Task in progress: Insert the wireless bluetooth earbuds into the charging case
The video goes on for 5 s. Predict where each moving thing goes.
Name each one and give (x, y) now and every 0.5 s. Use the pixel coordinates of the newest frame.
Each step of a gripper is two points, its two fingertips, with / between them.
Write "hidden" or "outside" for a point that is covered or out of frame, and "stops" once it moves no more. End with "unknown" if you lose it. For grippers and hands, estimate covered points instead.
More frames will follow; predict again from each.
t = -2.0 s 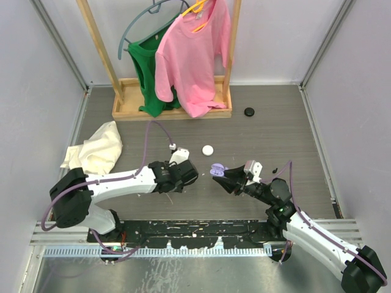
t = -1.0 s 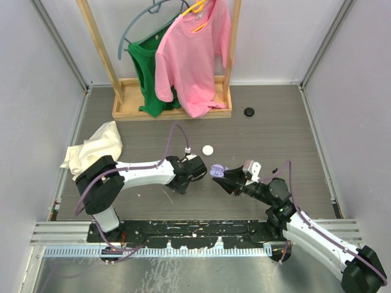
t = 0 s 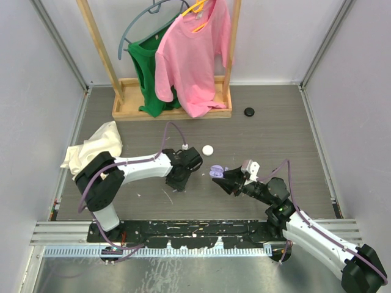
purple earbud: (175, 190) (175, 190) (175, 190) (174, 188) (174, 186) (173, 186) (173, 186) (174, 186) (175, 185) (177, 179) hidden
robot's left gripper: (174, 187)/(179, 189) (175, 187)/(180, 189) (176, 187)/(179, 188) (174, 184)/(178, 185) (168, 181)/(178, 184) (171, 180)/(178, 185) (172, 181)/(178, 185) (174, 183)/(178, 185) (174, 183)/(177, 185) (179, 175)/(182, 176) (189, 167)/(191, 168)

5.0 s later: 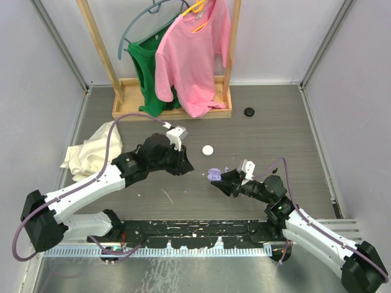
purple earbud: hidden (204, 162) (212, 168) (220, 175) (220, 175) (219, 175) (218, 175) (218, 175) (217, 175) (218, 175) hidden
robot's left gripper: (189, 166)/(192, 168) (202, 164)/(204, 166) (215, 169)/(216, 172) (220, 171)/(221, 174) (219, 173)/(220, 176) (218, 172)/(219, 175) (215, 171)/(218, 175) (210, 170)/(215, 175) (209, 170)/(213, 173) (212, 173)/(216, 176) (215, 173)/(218, 176)

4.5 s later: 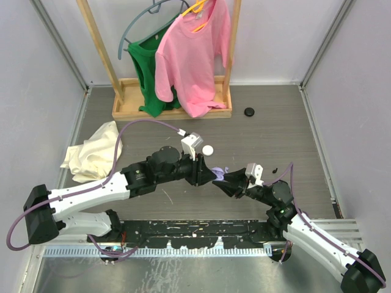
purple charging case: (218, 174) (217, 174) (216, 174) (216, 174) (216, 173) (217, 172) (226, 166) (235, 160) (244, 155) stops
purple earbud: (218, 175) hidden hidden hidden (216, 175) (216, 174) (225, 168) (234, 162) (242, 157) stops
robot's left gripper: (212, 173)/(216, 175) (215, 173)/(219, 176) (219, 175)/(222, 179) (214, 172)/(219, 178) (196, 168)/(204, 175) (194, 165)/(202, 171) (198, 168)/(206, 174) (212, 168)/(220, 171) (222, 164)/(230, 167) (222, 165)/(230, 170) (220, 167)/(224, 169)
robot's right gripper: (213, 181)/(215, 175) (212, 182)/(214, 176) (212, 183)/(213, 178) (212, 182)/(214, 177) (212, 181)/(214, 175) (213, 179)/(215, 173) (215, 175)/(218, 170) (229, 163)/(234, 159) (237, 159)/(242, 156) stops

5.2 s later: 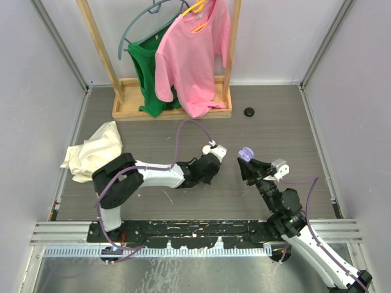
robot's left gripper: (209, 172)/(212, 174) (189, 181)/(192, 183) (180, 185)/(186, 188) (175, 183)/(188, 186) (175, 186)/(185, 187) (177, 186)/(185, 186) (181, 187)/(187, 188) (184, 187)/(190, 188) (182, 184)/(189, 185) (182, 187)/(189, 188) (185, 188)/(189, 189)

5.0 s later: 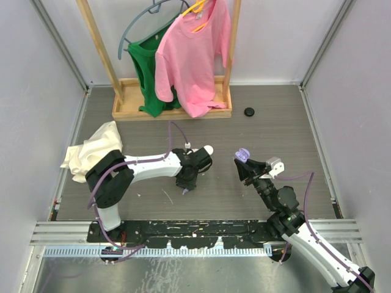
purple charging case: (242, 155) (242, 155) (242, 155) (242, 155) (237, 157) (231, 160) (225, 165) (222, 167) stops
purple earbud: (241, 157) (241, 157) (241, 157) (241, 157) (236, 159) (230, 162) (224, 167) (222, 169) stops
robot's left gripper: (185, 188)/(189, 189) (184, 188)/(189, 189) (182, 190)/(188, 192) (182, 190)/(186, 191) (177, 185)/(181, 185) (181, 173)/(185, 174) (188, 161)/(191, 162) (201, 157)/(204, 159) (215, 158)/(218, 160) (220, 163)/(223, 165) (221, 165)/(224, 167)
robot's right gripper: (235, 159)/(240, 157) (235, 159)/(240, 157) (235, 159)/(240, 157) (235, 159)/(240, 157) (231, 161)/(236, 158) (224, 166)/(228, 162) (219, 171)/(223, 166) (217, 174)/(220, 169) stops

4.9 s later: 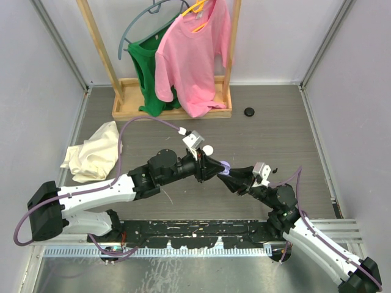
purple charging case: (223, 168) (223, 168) (223, 168) (223, 167) (222, 168) (222, 169) (220, 170) (217, 174) (217, 176) (216, 174) (213, 169)
robot's left gripper: (221, 165)/(224, 167) (220, 166)/(223, 169) (215, 165)/(222, 173) (211, 166)/(221, 175) (208, 163)/(220, 172) (204, 161)/(216, 168) (198, 156)/(212, 163) (208, 170)/(220, 174) (216, 170)/(224, 175) (217, 170)/(222, 175) (208, 165)/(215, 173)
robot's right gripper: (218, 174)/(221, 168) (218, 174)/(221, 169) (218, 174)/(221, 168) (218, 173)/(221, 168) (218, 173)/(221, 168) (218, 173)/(221, 168) (215, 176)/(218, 171) (212, 181)/(215, 175) stops

